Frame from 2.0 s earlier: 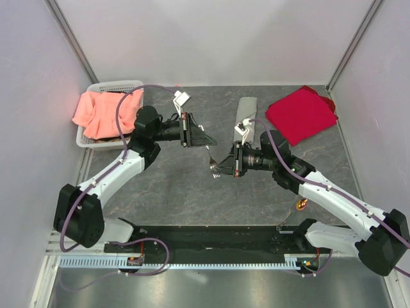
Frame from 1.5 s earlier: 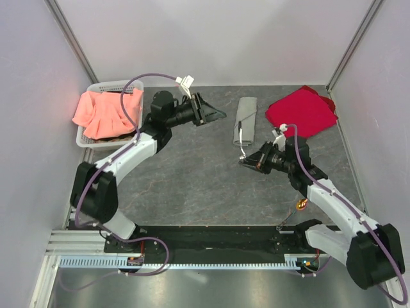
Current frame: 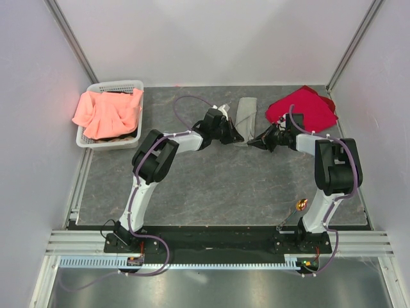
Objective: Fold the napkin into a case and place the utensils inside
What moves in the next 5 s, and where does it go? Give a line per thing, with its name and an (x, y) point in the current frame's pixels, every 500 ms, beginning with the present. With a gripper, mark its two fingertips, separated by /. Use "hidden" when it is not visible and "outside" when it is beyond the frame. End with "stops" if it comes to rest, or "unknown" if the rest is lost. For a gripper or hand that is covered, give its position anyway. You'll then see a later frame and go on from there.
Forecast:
grey folded napkin: (245, 121) (245, 121) (245, 122) (245, 123) (245, 123) (246, 124) (246, 126) (245, 129) stops
spoon with copper bowl: (293, 213) (293, 213) (293, 213) (293, 213) (293, 213) (293, 213) (293, 213) (293, 213) (296, 214) (288, 206) (270, 190)
robot's left gripper: (244, 140)/(244, 140) (243, 143)/(243, 143) (244, 144)/(244, 144) (244, 144)/(244, 144) (244, 144)/(244, 144) (245, 144)/(245, 144) (243, 149)/(248, 148) (254, 171)/(261, 173) (253, 167)/(259, 168) (249, 167)/(255, 168) (249, 179)/(255, 180)
robot's right gripper: (249, 143)/(249, 143) (248, 146)/(248, 146) (247, 145)/(247, 145) (246, 140)/(246, 140) (246, 135)/(246, 135) (246, 130)/(249, 136) (259, 138)/(268, 146) (298, 195)/(303, 200) (295, 195)/(304, 206) (291, 199)/(294, 202) (274, 191)/(274, 191)

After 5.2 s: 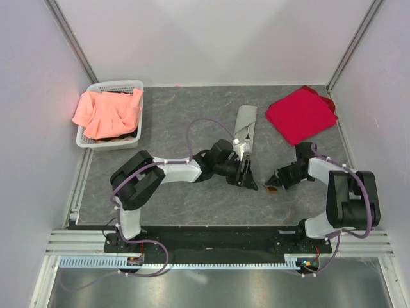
spoon with copper bowl: (265, 185) (254, 175) (254, 176) (254, 176) (255, 175) (255, 171) (254, 167) (251, 167) (242, 154) stops
robot's left gripper: (250, 187)/(257, 189) (246, 191)/(255, 194) (236, 171)/(245, 173) (224, 170)/(232, 172) (224, 173)/(234, 175) (239, 189)/(247, 187) (248, 182)/(252, 181) (250, 179)/(250, 179) (242, 170)/(242, 170) (240, 171)/(240, 171) (240, 168)/(240, 168)
robot's right gripper: (267, 184)/(267, 184) (263, 174)/(263, 174) (258, 155)/(266, 157) (253, 169)/(257, 170) (255, 171)/(255, 171) (259, 158)/(259, 158) (253, 159)/(253, 159) (252, 157)/(258, 158) (242, 168)/(244, 168) (240, 169)/(241, 169) (238, 162)/(238, 162)

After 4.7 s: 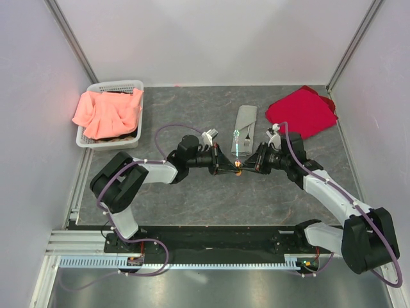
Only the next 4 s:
spoon with copper bowl: (238, 154) (240, 153) (245, 147) (246, 144) (245, 140) (244, 134) (243, 130) stops
robot's left gripper: (239, 170)/(239, 170) (240, 169)/(240, 168) (237, 151)/(238, 151) (240, 150)/(240, 150) (237, 148)/(237, 148) stops
robot's right gripper: (240, 166)/(240, 167) (238, 163)/(238, 163) (245, 158)/(245, 158) (245, 154)/(245, 154) (245, 153)/(245, 153) (244, 148)/(244, 148) (242, 140)/(242, 140) (243, 139)/(244, 140) (240, 127)/(250, 139)

